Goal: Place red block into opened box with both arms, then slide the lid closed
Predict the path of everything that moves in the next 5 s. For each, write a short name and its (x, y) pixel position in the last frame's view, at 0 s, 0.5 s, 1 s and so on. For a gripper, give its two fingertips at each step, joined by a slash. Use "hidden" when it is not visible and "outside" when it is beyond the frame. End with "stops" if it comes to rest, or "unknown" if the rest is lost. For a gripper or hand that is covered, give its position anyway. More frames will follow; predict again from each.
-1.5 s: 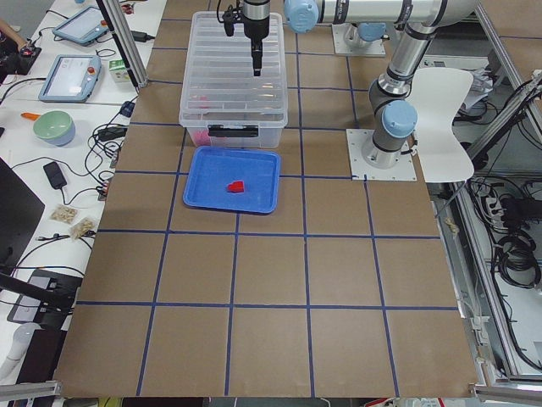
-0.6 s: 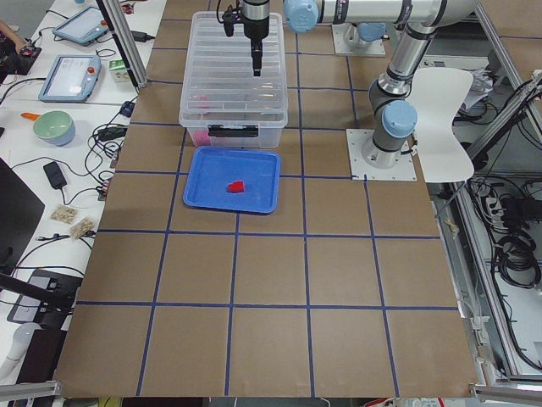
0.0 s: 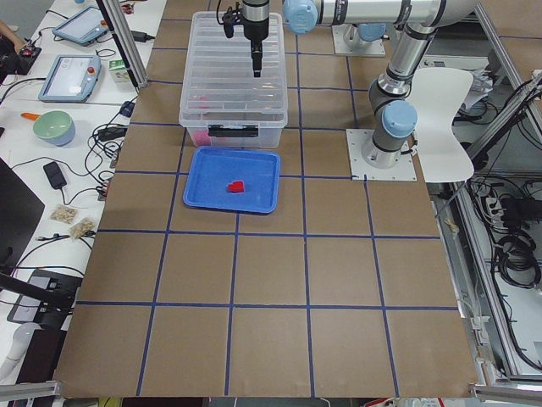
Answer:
clear ribbed plastic lid: (235, 64) (235, 64) (235, 64) (235, 63) (235, 62) (235, 61) (235, 57) (235, 52) (236, 48) (236, 43) (236, 39)
robot's left gripper: (257, 77)/(257, 60) (258, 78)/(257, 61) (258, 79)/(257, 62) (255, 86)/(255, 68) (248, 114)/(250, 95) (240, 149)/(242, 129) (237, 169)/(239, 148) (238, 186)/(239, 165) (240, 193)/(240, 173) (241, 197)/(240, 177) (240, 195)/(240, 182)
robot's right gripper: outside (256, 8)/outside (249, 14)/(250, 3) (248, 15)/(249, 5) (248, 17)/(250, 7) (247, 18)/(249, 7) (247, 15)/(249, 4) (248, 12)/(250, 1) (247, 8)/outside (248, 5)/outside (249, 1)/outside

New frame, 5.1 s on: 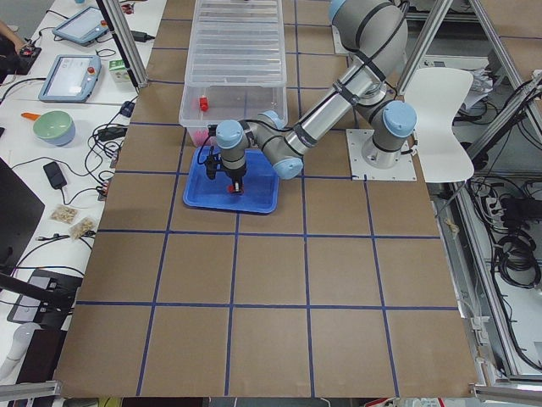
red block: (236, 187) (235, 178) (236, 152) (237, 115) (240, 106) (243, 110) (245, 113) hidden hidden hidden hidden
robot's left gripper: (240, 193)/(239, 184) (238, 187)/(238, 180) (241, 163)/(241, 155) (241, 121)/(241, 114) (245, 103)/(245, 97) (248, 113)/(249, 107) (250, 120)/(250, 114) (251, 125)/(251, 119) (252, 128)/(252, 122) (252, 128)/(252, 122) (250, 130)/(251, 116)
robot's right gripper: (249, 1)/outside outside outside outside outside stops

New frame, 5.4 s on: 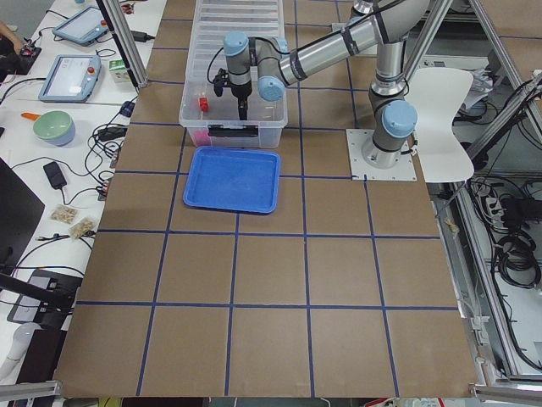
clear ribbed plastic lid: (237, 33) (237, 33) (237, 33) (237, 33) (237, 33) (237, 33) (237, 33) (237, 34) (237, 38) (236, 42) (236, 47)
robot's left gripper: (246, 123)/(247, 107) (242, 100)/(243, 83) (244, 71)/(246, 55) (246, 68)/(247, 52) (245, 74)/(246, 58) stops
robot's right gripper: outside outside outside outside outside outside outside outside outside outside (246, 5)/outside

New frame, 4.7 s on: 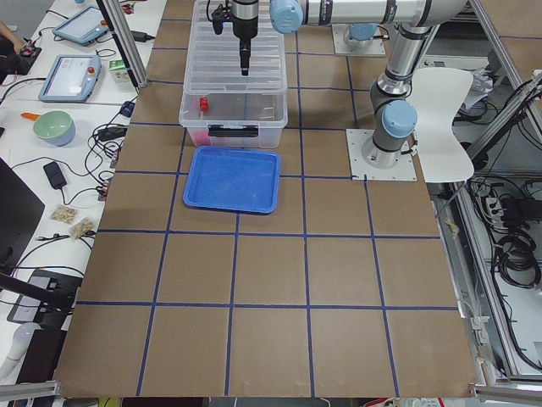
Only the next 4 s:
clear ribbed plastic lid: (236, 44) (236, 50) (236, 56) (235, 60) stops
robot's right gripper: (247, 1)/outside (246, 8)/outside (246, 13)/(248, 1) (246, 14)/(248, 3) (246, 16)/(248, 4) (245, 14)/(247, 2) outside outside outside

